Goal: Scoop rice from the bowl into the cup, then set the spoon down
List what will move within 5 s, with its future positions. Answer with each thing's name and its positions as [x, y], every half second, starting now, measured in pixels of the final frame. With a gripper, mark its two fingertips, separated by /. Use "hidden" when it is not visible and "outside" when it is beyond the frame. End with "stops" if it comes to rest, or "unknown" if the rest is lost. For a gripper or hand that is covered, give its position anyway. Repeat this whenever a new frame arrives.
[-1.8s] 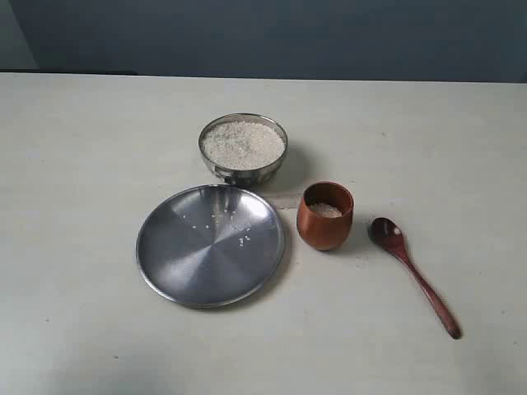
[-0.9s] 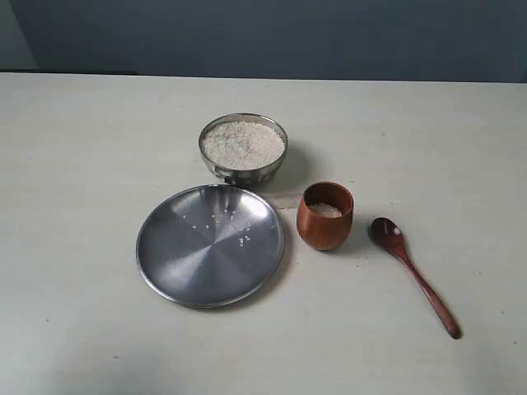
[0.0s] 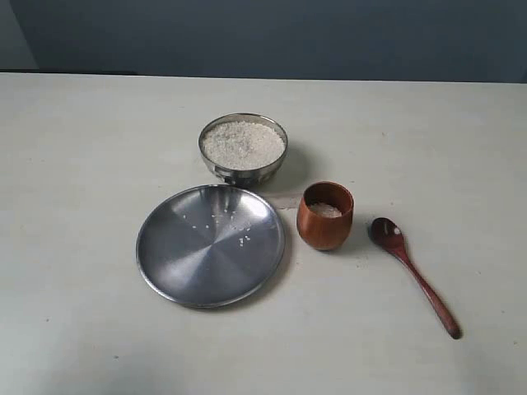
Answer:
robot's right gripper: outside outside outside outside outside outside [455, 286]/[455, 286] [433, 303]/[456, 295] [420, 292]/[444, 288] [430, 300]/[435, 299] [457, 286]/[457, 286]

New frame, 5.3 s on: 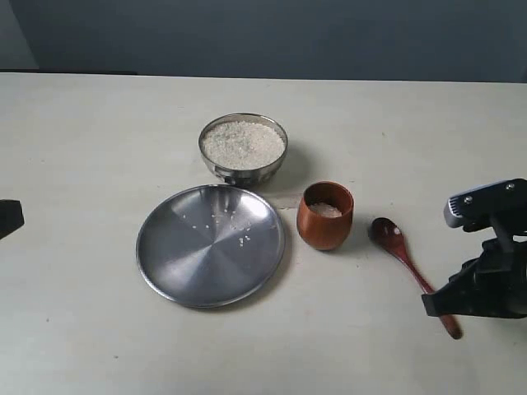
red-brown wooden spoon: [413, 272] [413, 272] [413, 272] [413, 272] [413, 272] [415, 243] [402, 162] [340, 109] [289, 113] [271, 128] [264, 140]
robot's right gripper: [459, 288]/[459, 288] [448, 292]/[470, 286] [434, 307]/[461, 297] [434, 312]/[461, 302] [432, 317]/[458, 308] [439, 320]/[452, 315] [435, 172]/[449, 164] [363, 127]/[371, 115] [310, 139]/[315, 126] [299, 144]/[303, 131] [294, 157]/[297, 145]

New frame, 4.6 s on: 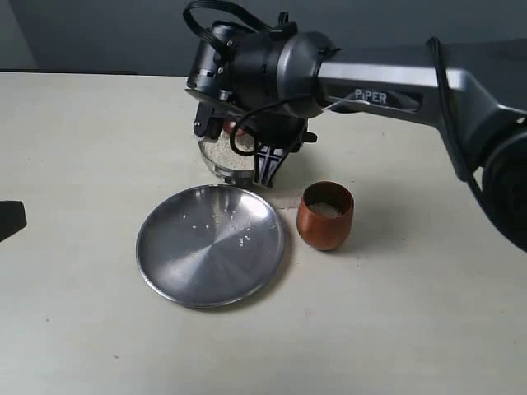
red-brown wooden spoon: [266, 132] [264, 143] [258, 150] [264, 151] [268, 146] [270, 139] [269, 133] [268, 138] [276, 105] [352, 130] [392, 175]
robot's right gripper: [297, 149]/[301, 136] [293, 161]/[297, 148] [280, 171]/[286, 159] [283, 173]/[289, 162] [290, 170]/[298, 160] [297, 156]/[304, 146] [293, 158]/[300, 147] [288, 164]/[297, 155] [293, 134]/[305, 126] [380, 161]/[392, 150] [436, 224]/[447, 211]

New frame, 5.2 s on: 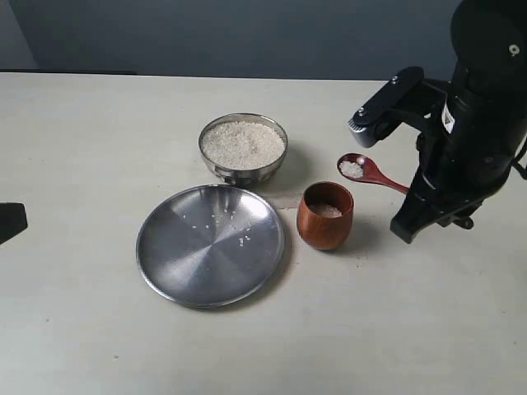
red-brown wooden spoon: [401, 188] [411, 190] [396, 187] [389, 189] [389, 189] [387, 187] [383, 189] stops
robot's right gripper: [436, 223]/[447, 211] [446, 223]/[456, 210] [427, 216]/[436, 202] [425, 221]/[432, 206] [443, 218]/[450, 202] [434, 219]/[440, 203] [427, 215]/[431, 198] [422, 215]/[426, 198] [440, 216]/[442, 199] [439, 213]/[442, 196] [438, 212]/[442, 195]

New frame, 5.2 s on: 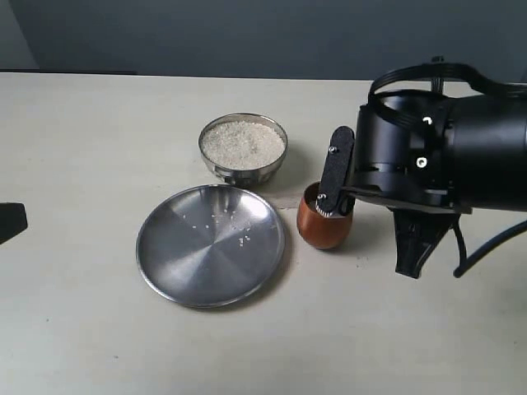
red-brown wooden spoon: [382, 193] [351, 194] [277, 204] [220, 217] [199, 217] [208, 239] stops
robot's right gripper: [438, 213]/[442, 196] [437, 221]/[445, 205] [282, 243]/[295, 232] [238, 263]/[251, 255] [215, 260]/[228, 252] [226, 281]/[238, 272] [237, 218]/[242, 214] [434, 95]/[434, 95] outside [465, 240]/[465, 240] [474, 248]/[475, 248]

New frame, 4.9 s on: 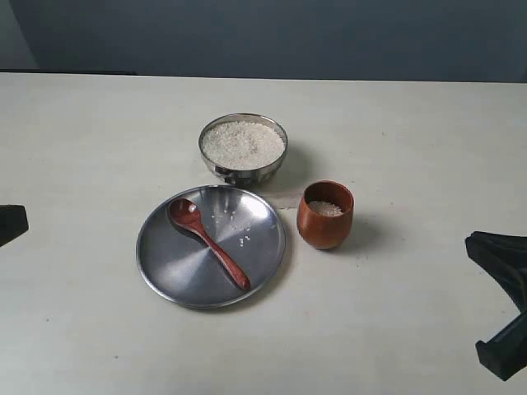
robot's right gripper: [474, 248]/[475, 248] [483, 242]/[484, 242] outside outside outside outside outside outside outside stops

